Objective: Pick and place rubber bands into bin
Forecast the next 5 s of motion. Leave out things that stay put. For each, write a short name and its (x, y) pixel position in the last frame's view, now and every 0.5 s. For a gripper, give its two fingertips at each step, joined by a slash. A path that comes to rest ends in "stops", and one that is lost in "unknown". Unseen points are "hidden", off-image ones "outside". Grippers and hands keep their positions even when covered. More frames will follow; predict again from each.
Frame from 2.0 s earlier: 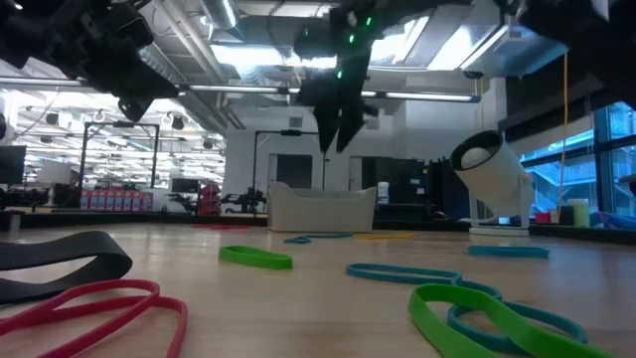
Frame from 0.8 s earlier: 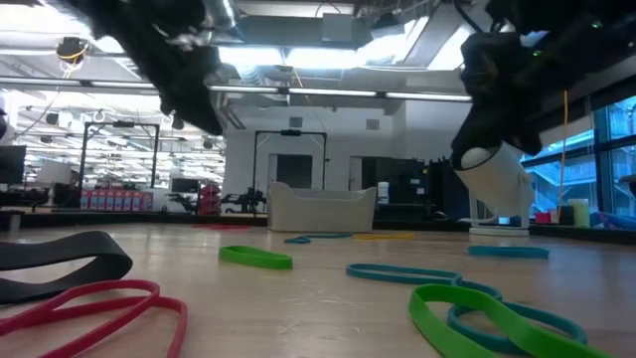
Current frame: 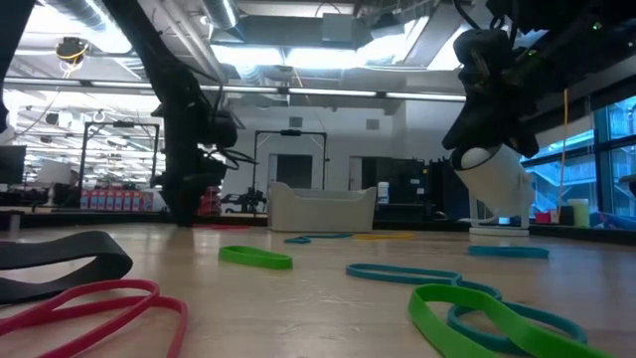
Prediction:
thin red rubber band: (221, 227) (222, 227) (218, 225) (206, 211) (209, 137) (262, 114) hidden hidden hidden hidden hidden
robot's left gripper: (177, 235)/(183, 236) (203, 206)/(205, 206) (194, 238)/(198, 239) (181, 201)/(181, 201) (200, 111)/(200, 111) (267, 76)/(267, 76) (306, 150)/(307, 150) (311, 212)/(316, 211) (291, 139)/(302, 134) (219, 116)/(219, 116) (166, 127)/(166, 126)
robot's right gripper: (444, 145)/(444, 146) (442, 143)/(442, 143) (439, 139)/(439, 140) (439, 140)/(439, 140) (439, 140)/(439, 140) (439, 140)/(439, 140) (439, 140)/(439, 140) (439, 140)/(439, 140) (438, 140)/(438, 140) (436, 141)/(437, 144) (487, 192)/(484, 197)

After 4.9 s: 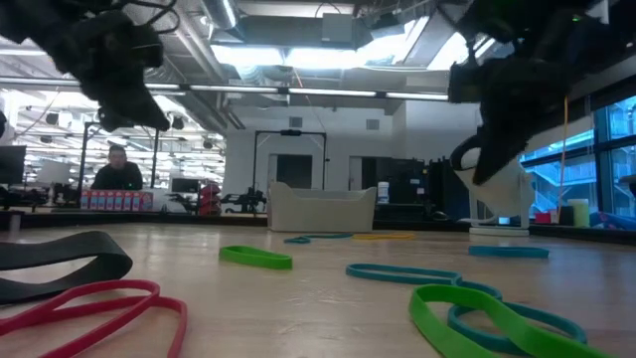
short blue rubber band: (508, 252) (471, 212) (434, 173) (396, 134) (309, 145) hidden hidden hidden hidden hidden hidden
robot's left gripper: (169, 128)/(169, 128) (164, 123)/(164, 122) (184, 78)/(184, 78) (190, 82)/(190, 81) (192, 83)/(192, 82) (191, 83)/(191, 82) (191, 84)/(191, 83) (187, 85)/(187, 85) (184, 87)/(184, 87) (172, 89)/(172, 89) (161, 121)/(161, 121)
robot's right gripper: (477, 178)/(475, 183) (503, 246)/(499, 247) (517, 266)/(516, 266) (403, 139)/(403, 139) (310, 141)/(310, 141) (312, 200)/(316, 199) (316, 163)/(327, 163) (317, 139)/(324, 140) (315, 96)/(315, 96) (414, 152)/(414, 153) (528, 178)/(527, 178)

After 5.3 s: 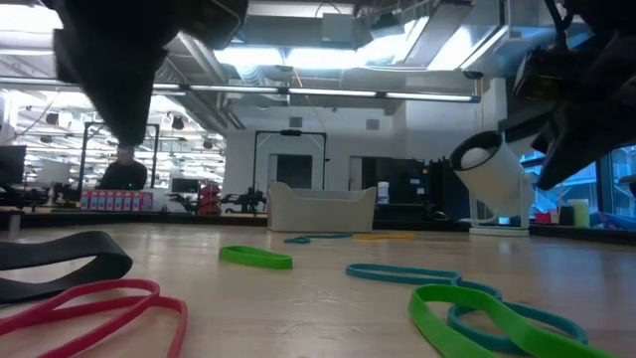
wide black rubber band: (60, 266) (59, 255) (101, 197) (253, 109) (293, 115) (300, 190) hidden hidden hidden hidden hidden
robot's left gripper: (136, 142)/(138, 139) (106, 250)/(128, 246) (132, 229)/(133, 229) (275, 119)/(275, 119) (300, 113)/(301, 114) (312, 196)/(312, 196) (308, 199)/(315, 200) (289, 150)/(294, 150) (213, 168)/(213, 168) (146, 150)/(146, 150) (167, 139)/(167, 139)
robot's right gripper: (543, 187)/(542, 188) (543, 186)/(543, 186) (544, 186)/(543, 187) (543, 186)/(542, 187) (511, 183)/(511, 183) (493, 182)/(493, 182) (483, 180)/(483, 180) (483, 180)/(483, 181) (477, 174)/(477, 174) (389, 140)/(389, 140) (386, 167)/(387, 167)

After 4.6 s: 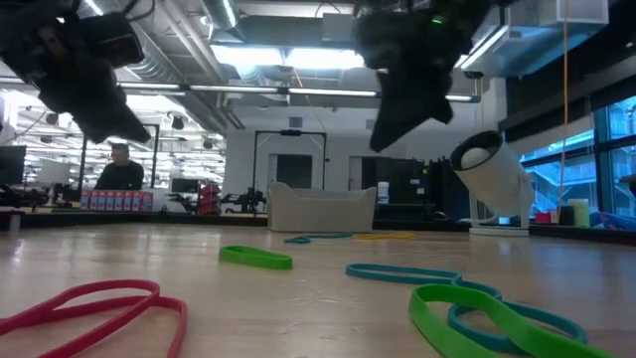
long blue rubber band: (467, 300) (467, 300) (468, 300) (389, 236) hidden hidden hidden hidden hidden hidden hidden
robot's left gripper: (149, 140)/(149, 140) (171, 140)/(171, 140) (174, 144)/(174, 144) (174, 144)/(174, 144) (174, 144)/(174, 144) (174, 144)/(174, 144) (174, 144)/(174, 144) (174, 144)/(174, 144) (167, 142)/(167, 142) (180, 107)/(180, 107) (251, 157)/(245, 157)
robot's right gripper: (376, 147)/(376, 147) (391, 173)/(393, 174) (389, 278)/(399, 272) (367, 185)/(367, 186) (315, 114)/(315, 114) (324, 146)/(324, 146) (317, 204)/(319, 205) (325, 168)/(336, 171) (337, 144)/(338, 144) (436, 142)/(436, 143) (520, 161)/(520, 161)

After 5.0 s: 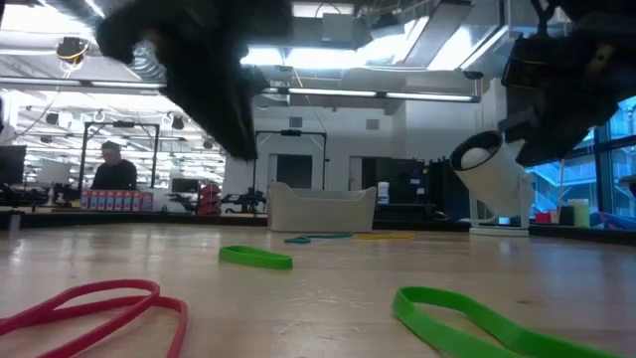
short green rubber band: (255, 258) (240, 251) (266, 230) (293, 210) (319, 189) hidden hidden hidden hidden hidden hidden
robot's left gripper: (251, 157)/(245, 157) (237, 249)/(226, 254) (226, 224)/(226, 224) (310, 125)/(310, 125) (313, 181)/(313, 181) (306, 208)/(309, 210) (309, 156)/(316, 155) (333, 121)/(333, 121) (290, 192)/(290, 192) (206, 187)/(206, 187) (142, 184)/(142, 184)
robot's right gripper: (520, 161)/(520, 161) (529, 160)/(528, 161) (529, 160)/(528, 161) (500, 132)/(499, 133) (472, 131)/(472, 132) (461, 137)/(461, 138) (460, 138)/(461, 139) (461, 140)/(462, 141) (462, 140)/(462, 141) (402, 134)/(402, 134) (327, 182)/(328, 184)

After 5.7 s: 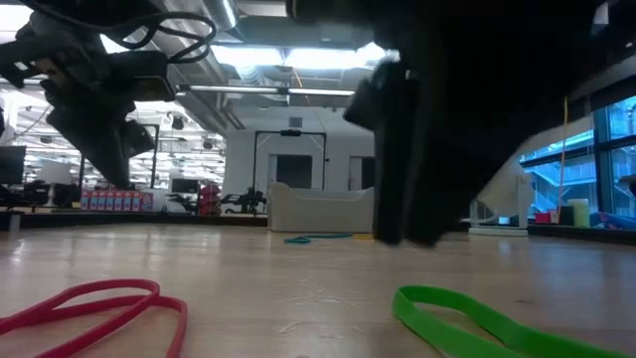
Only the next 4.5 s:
long green rubber band: (491, 331) (421, 261) (351, 190) (309, 156) hidden hidden hidden hidden hidden hidden
robot's left gripper: (123, 186)/(123, 186) (125, 181)/(124, 181) (126, 180)/(126, 180) (172, 181)/(172, 181) (194, 185)/(194, 185) (191, 185)/(191, 185) (154, 193)/(154, 193) (127, 167)/(127, 167) (158, 112)/(158, 112) (206, 215)/(181, 206)
robot's right gripper: (421, 233)/(392, 234) (414, 301)/(411, 299) (331, 144)/(331, 144) (292, 123)/(292, 123) (307, 188)/(307, 188) (307, 192)/(315, 193) (324, 157)/(330, 158) (377, 145)/(377, 145) (515, 169)/(514, 169) (564, 194)/(563, 195)

